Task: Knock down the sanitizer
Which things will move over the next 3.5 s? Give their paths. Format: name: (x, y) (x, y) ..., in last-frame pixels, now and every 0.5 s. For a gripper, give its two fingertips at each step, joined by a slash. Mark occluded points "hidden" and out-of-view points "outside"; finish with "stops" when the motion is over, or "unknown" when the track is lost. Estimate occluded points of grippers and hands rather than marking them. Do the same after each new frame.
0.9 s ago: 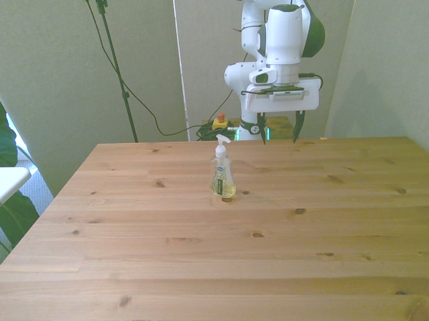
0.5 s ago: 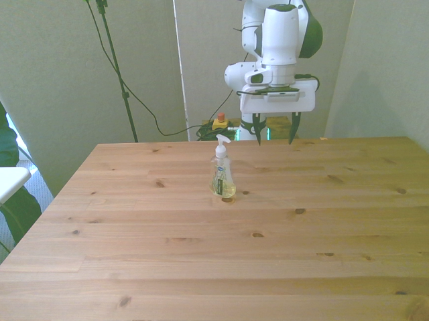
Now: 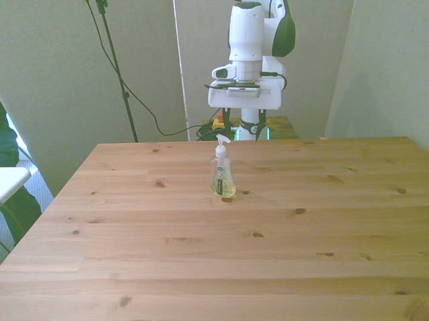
clear sanitizer pump bottle: (223, 171) (223, 171) (223, 171) (222, 172) (213, 213) (212, 222) stops
robot gripper: (228, 139)/(256, 140) (232, 152)/(247, 153) (234, 160)/(238, 161) (225, 159)/(228, 159) (209, 177)/(212, 177) (200, 192)/(203, 192) (207, 186)/(210, 186) (215, 170)/(227, 171)

